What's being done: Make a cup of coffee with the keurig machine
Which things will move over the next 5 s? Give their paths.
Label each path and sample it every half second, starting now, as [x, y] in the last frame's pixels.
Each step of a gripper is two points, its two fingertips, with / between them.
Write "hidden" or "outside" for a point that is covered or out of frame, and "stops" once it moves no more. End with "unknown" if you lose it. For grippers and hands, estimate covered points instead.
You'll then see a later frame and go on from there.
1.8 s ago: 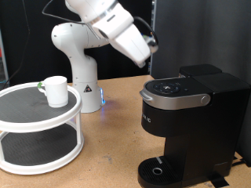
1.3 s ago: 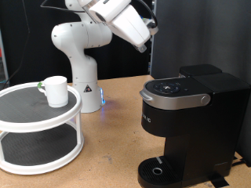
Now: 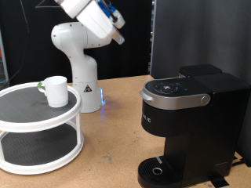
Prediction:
gripper: [130, 52]/[130, 52] [115, 38]/[115, 38] [106, 34]/[106, 34] [84, 24]/[84, 24] [81, 24]/[81, 24] [73, 20]/[73, 20] [66, 29]/[66, 29] [60, 32]/[60, 32] [49, 29]/[49, 29] [44, 31]/[44, 31] [43, 32]/[43, 32]

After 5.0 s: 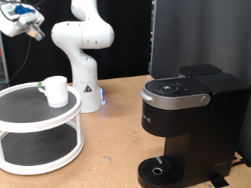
gripper: [43, 32]/[43, 32] [41, 43]/[41, 43] [43, 53]/[43, 53] [44, 62]/[44, 62] [44, 71]/[44, 71] [39, 79]/[45, 74] [34, 85]/[46, 76] [35, 88]/[48, 80] [35, 90]/[47, 82] [34, 93]/[47, 85] [36, 94]/[48, 86]

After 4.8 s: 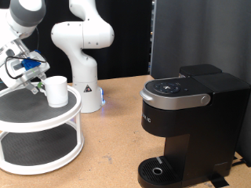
white mug with green-taped handle: [56, 91] [57, 82] [58, 73] [62, 67] [76, 74] [89, 81] [101, 88] [109, 94] [109, 96] [110, 109] [109, 121]
gripper: [36, 94]/[48, 85] [39, 92]/[47, 87] [42, 90]/[43, 89] [46, 76]/[47, 75] [48, 67]/[49, 66] [60, 72]/[61, 72] [79, 79]/[80, 78] [92, 86]/[93, 85] [96, 90]/[97, 89] [96, 95]/[97, 94] [98, 108]/[99, 107]

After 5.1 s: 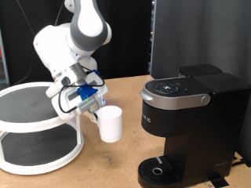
white mug with green-taped handle: [109, 123] [108, 129] [107, 135] [108, 139] [112, 139] [119, 140] [128, 144] [141, 146] [149, 147] [154, 150] [155, 155]
gripper: [98, 111]/[99, 110] [97, 121]/[98, 120] [95, 127]/[97, 126] [95, 132]/[97, 131] [98, 134]/[99, 133] [102, 134]/[103, 132] [110, 136]/[111, 135] [119, 140]/[120, 139] [131, 141]/[132, 140] [139, 143]/[140, 141] [142, 146]/[143, 145]

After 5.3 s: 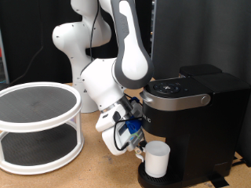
gripper: [142, 149]/[143, 147] [142, 150]/[144, 147] [140, 154]/[149, 140] [132, 141]/[140, 125] [128, 139]/[136, 124] [124, 128]/[132, 112] [123, 113]/[130, 96] [124, 95]/[127, 77] [123, 73]/[127, 58] [123, 67]/[127, 52] [137, 60]/[135, 50]

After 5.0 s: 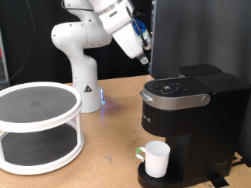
gripper: [137, 60]/[135, 50] [144, 62]/[140, 51] [157, 50]/[145, 43] [166, 47]/[152, 39] [171, 47]/[154, 42] [182, 51]/[164, 46] [188, 53]/[168, 46] [187, 63]/[167, 54] [182, 71]/[166, 62] [175, 81]/[172, 80] [167, 84]/[167, 84]

